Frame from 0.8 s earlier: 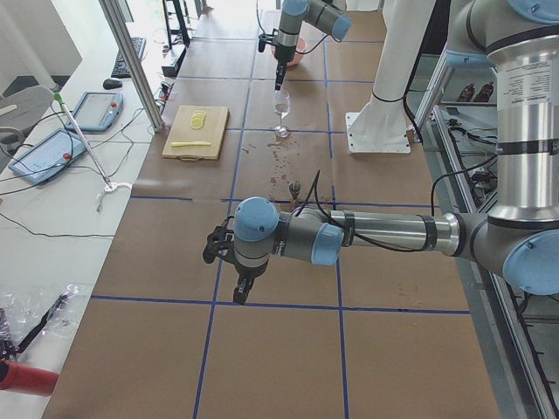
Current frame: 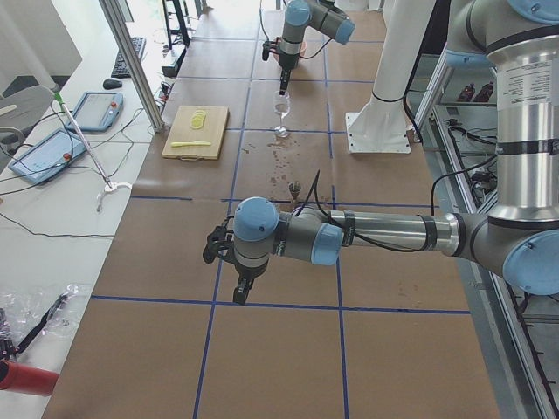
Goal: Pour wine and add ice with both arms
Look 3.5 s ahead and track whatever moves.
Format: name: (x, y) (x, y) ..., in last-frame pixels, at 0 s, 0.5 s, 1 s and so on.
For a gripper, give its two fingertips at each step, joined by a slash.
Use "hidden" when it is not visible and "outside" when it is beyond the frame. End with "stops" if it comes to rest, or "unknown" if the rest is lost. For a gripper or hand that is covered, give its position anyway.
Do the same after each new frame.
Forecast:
small clear ice cube: (282, 95) (281, 106) stops
robot's left gripper: (243, 297)/(255, 268) (243, 298)/(255, 268) (245, 300)/(257, 270) (248, 302)/(259, 272) (249, 304)/(260, 273) (260, 309)/(270, 278) (269, 314)/(277, 282) (271, 314)/(278, 282)
robot's right gripper: (283, 96)/(283, 92) (283, 97)/(285, 87) (277, 79)/(278, 67) (264, 46)/(261, 35) (265, 21)/(260, 12) (283, 10)/(280, 1) (293, 11)/(291, 3) (293, 11)/(292, 3)

